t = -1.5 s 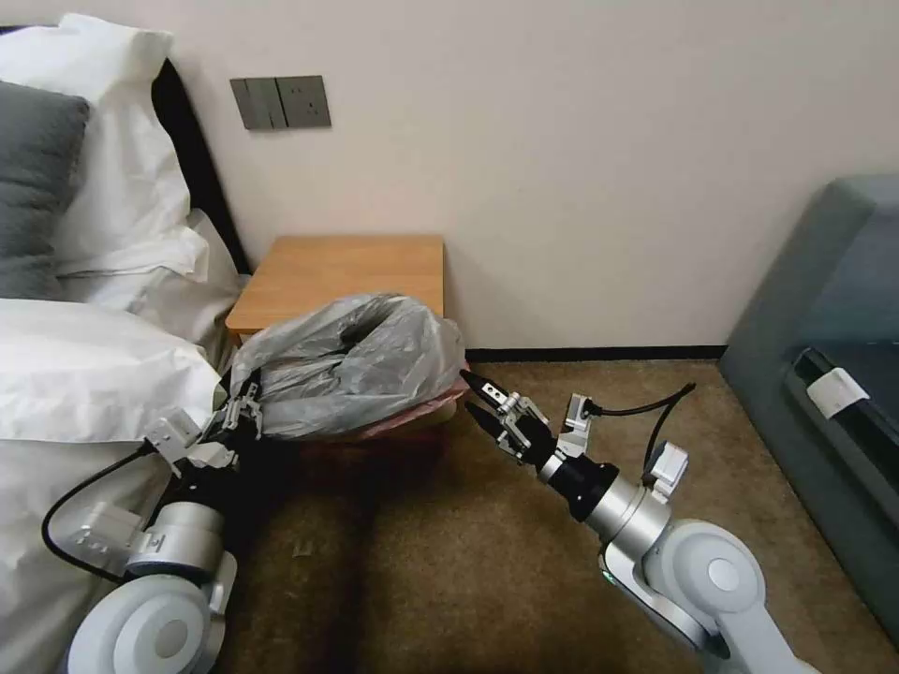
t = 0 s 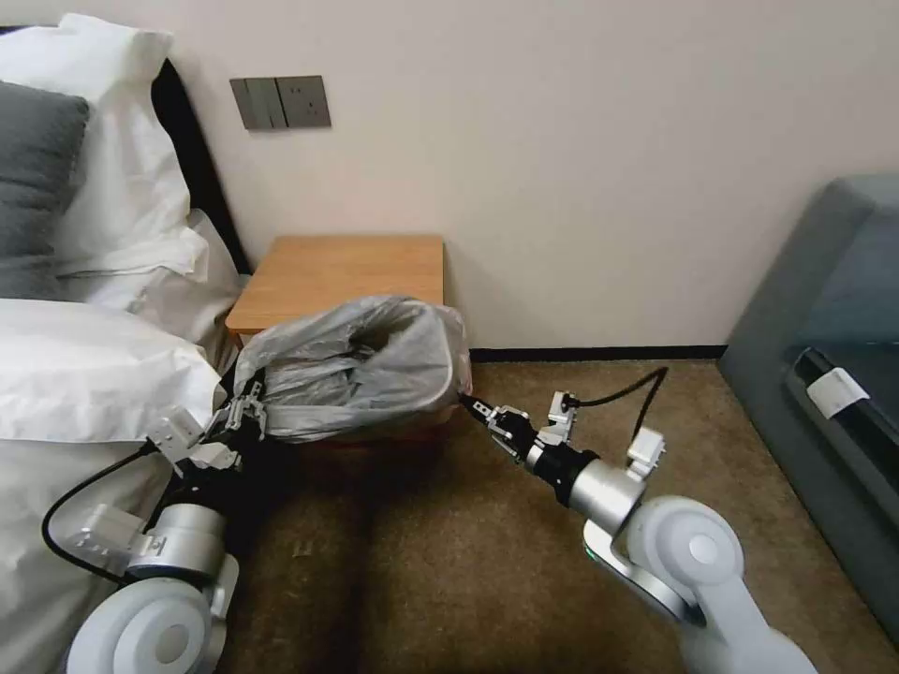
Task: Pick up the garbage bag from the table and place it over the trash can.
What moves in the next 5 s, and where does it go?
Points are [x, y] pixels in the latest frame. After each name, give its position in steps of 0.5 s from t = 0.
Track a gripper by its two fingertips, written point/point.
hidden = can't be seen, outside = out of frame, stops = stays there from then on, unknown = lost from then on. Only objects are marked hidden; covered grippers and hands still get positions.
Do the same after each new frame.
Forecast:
gray plastic garbage bag: [353, 369] [353, 373] [364, 388] [387, 412] [395, 418] [400, 421] [404, 425] [407, 429] [407, 433] [401, 433] [398, 444]
pink trash can: [357, 382] [356, 385] [366, 398] [387, 419] [395, 425] [400, 428] [404, 432] [407, 436] [407, 440] [402, 442] [399, 454]
robot's left gripper: [254, 368]/[259, 366] [263, 369]/[267, 366] [259, 380]/[265, 377] [302, 392]/[308, 391] [307, 389]/[313, 389] [311, 390]/[318, 389] [317, 388]/[324, 388] [320, 390]/[327, 390] [323, 394]/[330, 394] [311, 401]/[317, 400] [311, 419]/[317, 417]
robot's right gripper: [461, 399]/[461, 399] [469, 413]/[469, 412] [520, 388]/[508, 386] [432, 384]/[401, 435] [370, 421]/[365, 435] [365, 416]/[365, 416] [367, 424]/[366, 424] [376, 426]/[376, 426] [383, 427]/[383, 427] [370, 436]/[370, 436] [388, 401]/[387, 401]

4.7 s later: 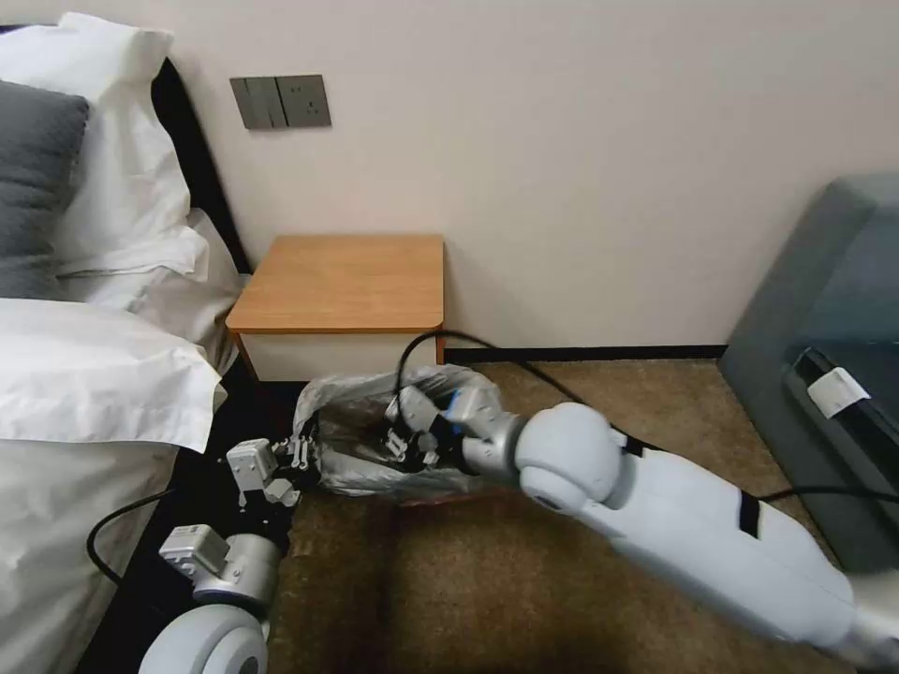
gray plastic garbage bag: [398, 433] [398, 452] [412, 487] [427, 523] [435, 551] stops
pink trash can: [399, 442] [399, 462] [413, 495] [428, 529] [435, 555] stops
robot's left gripper: [308, 410]/[314, 409] [312, 428]/[318, 427] [330, 466]/[335, 464] [352, 496]/[357, 495] [351, 521]/[356, 519] [352, 527]/[358, 525] [341, 527]/[360, 523] [304, 513]/[360, 503] [290, 508]/[353, 497] [294, 491]/[360, 487] [214, 469]/[299, 466]
robot's right gripper: [368, 427]/[368, 427] [408, 374]/[408, 375] [517, 360]/[488, 373] [593, 394]/[523, 414] [591, 397]/[519, 416] [588, 396]/[516, 416] [586, 393]/[514, 413] [580, 394]/[509, 413] [580, 399]/[509, 417] [578, 402]/[508, 419] [613, 440]/[540, 454]

